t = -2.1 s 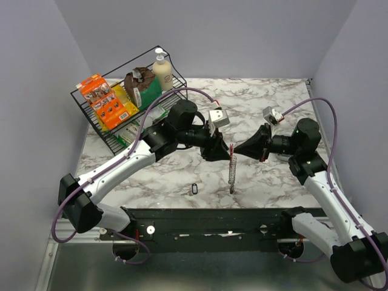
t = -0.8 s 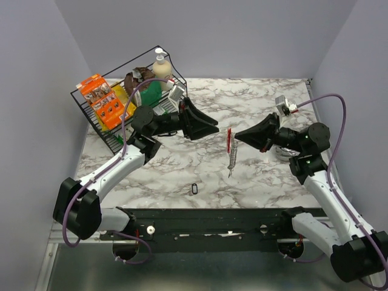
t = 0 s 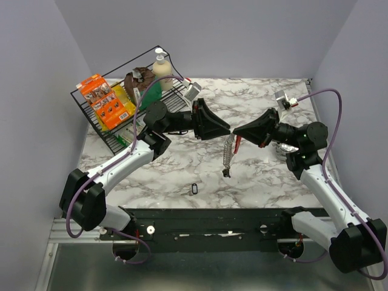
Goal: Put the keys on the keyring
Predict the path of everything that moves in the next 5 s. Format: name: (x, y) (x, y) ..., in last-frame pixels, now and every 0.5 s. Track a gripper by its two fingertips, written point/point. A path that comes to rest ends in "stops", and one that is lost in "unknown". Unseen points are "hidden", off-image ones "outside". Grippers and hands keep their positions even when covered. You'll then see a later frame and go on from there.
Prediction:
keyring with red tag and metal coil: (230, 152) (230, 144) (232, 144) (231, 147) (228, 146) (219, 146) (212, 149) (208, 151) (199, 149) (182, 142) (174, 144)
robot's left gripper: (229, 125)/(230, 130) (231, 128)/(231, 129) (233, 130)/(233, 130) (234, 130)/(234, 130) (231, 131)/(231, 131) (222, 130)/(222, 130) (212, 137)/(212, 137) (209, 139)/(209, 139) (201, 136)/(201, 136) (177, 129)/(177, 129) (175, 131)/(175, 131)
robot's right gripper: (234, 129)/(234, 129) (235, 129)/(235, 129) (235, 129)/(235, 129) (235, 129)/(235, 129) (236, 138)/(236, 123) (236, 141)/(238, 123) (235, 144)/(238, 126) (234, 148)/(237, 132) (232, 146)/(239, 137) (230, 153)/(238, 145) (228, 157)/(234, 148)

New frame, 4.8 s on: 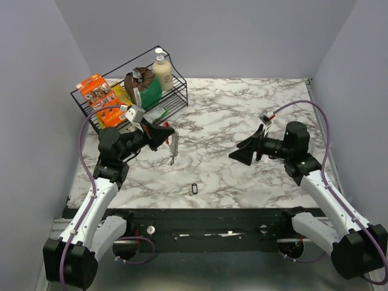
robot's right gripper: (229, 155)/(236, 146) (220, 164)/(227, 154) (204, 182)/(212, 172) (193, 187)/(202, 179) (193, 187)/(197, 184) (192, 190)/(195, 187) (191, 192)/(193, 189) (191, 192)/(193, 190) (192, 193)/(194, 191) (194, 193)/(194, 193) (194, 190)/(194, 190)

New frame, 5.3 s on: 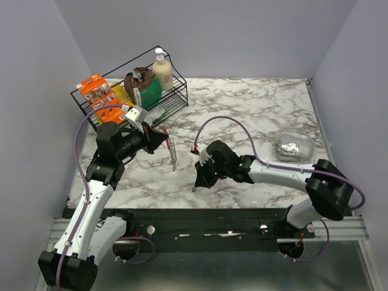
keyring with red tag and metal coil: (172, 149) (169, 144) (176, 154) (187, 154) (193, 156) (201, 163) (209, 167) (213, 165) stops
key with black tag: (194, 189) (199, 174) (215, 156) (218, 158) (220, 156) (219, 156) (218, 156) (218, 158) stops
robot's left gripper: (168, 134)/(168, 134) (167, 135)/(167, 135) (174, 141)/(174, 141) (187, 144)/(187, 144) (193, 147)/(193, 147) (199, 149)/(199, 149) (208, 154)/(208, 154) (212, 155)/(212, 155) (214, 155)/(214, 155) stops
robot's right gripper: (195, 185)/(195, 185) (202, 168)/(202, 168) (218, 151)/(218, 151) (221, 152)/(221, 152) (223, 150)/(223, 150) (222, 150)/(222, 150) (220, 149)/(220, 149) (221, 152)/(221, 152) stops

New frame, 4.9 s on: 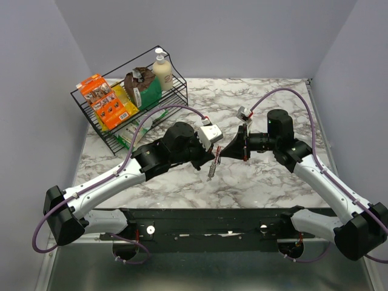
keyring with red tag and metal coil: (213, 165) (215, 163) (214, 169) (214, 164) (213, 164) (208, 170) (201, 173) (204, 172) (206, 175) (209, 185) (215, 188)
key with black tag: (219, 159) (219, 158) (219, 159) (219, 159) (218, 160) (212, 162) (205, 165) (208, 167) (211, 170) (214, 180) (219, 183)
robot's left gripper: (215, 157)/(215, 157) (214, 156)/(214, 156) (214, 155)/(214, 155) (215, 153)/(215, 153) (214, 154)/(214, 154) (204, 158)/(204, 158) (196, 162)/(196, 162) (202, 165)/(202, 165) (205, 166)/(205, 166) (210, 176)/(210, 176) (215, 178)/(215, 178)
robot's right gripper: (220, 153)/(220, 153) (220, 153)/(220, 153) (220, 153)/(220, 153) (221, 157)/(223, 149) (224, 160)/(228, 141) (233, 172)/(238, 152) (237, 181)/(242, 162) (235, 179)/(240, 161) (231, 176)/(234, 156) (226, 178)/(225, 160) (226, 179)/(224, 166)

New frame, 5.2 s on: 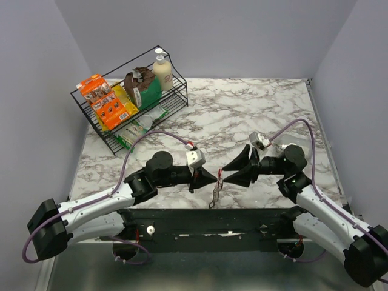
keyring with red tag and metal coil: (217, 189) (219, 189) (219, 189) (220, 188) (217, 187) (213, 191) (211, 197) (211, 198) (211, 198) (211, 196) (211, 192)
key with black tag: (221, 184) (224, 186) (224, 185) (224, 185) (222, 183) (219, 186) (217, 193) (217, 194) (217, 194) (217, 189) (217, 183)
robot's left gripper: (217, 180)/(217, 180) (221, 181)/(221, 181) (222, 180)/(222, 180) (221, 180)/(221, 180) (214, 177)/(217, 190) (211, 172)/(215, 185) (213, 177)/(214, 190) (213, 186)/(213, 190) (214, 188)/(214, 188) (214, 188)/(214, 188) (211, 180)/(211, 180)
robot's right gripper: (224, 179)/(222, 168) (223, 180)/(222, 171) (223, 177)/(223, 177) (223, 177)/(223, 177) (221, 175)/(221, 175) (216, 180)/(216, 180) (213, 189)/(213, 189) (214, 188)/(214, 188) (214, 189)/(214, 189) (217, 191)/(217, 179) (219, 183)/(223, 166)

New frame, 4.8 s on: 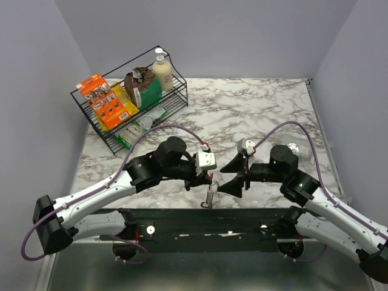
robot's left gripper: (212, 183)/(212, 183) (212, 179)/(212, 179) (211, 178)/(211, 178) (210, 178)/(210, 178) stops
robot's right gripper: (217, 189)/(220, 171) (218, 177)/(224, 160) (215, 173)/(220, 164) (215, 175)/(217, 171) (215, 177)/(218, 170) (215, 174)/(215, 173) (215, 174)/(215, 174) (214, 175)/(214, 175) (214, 175)/(214, 175) (213, 177)/(213, 177) (212, 178)/(212, 178)

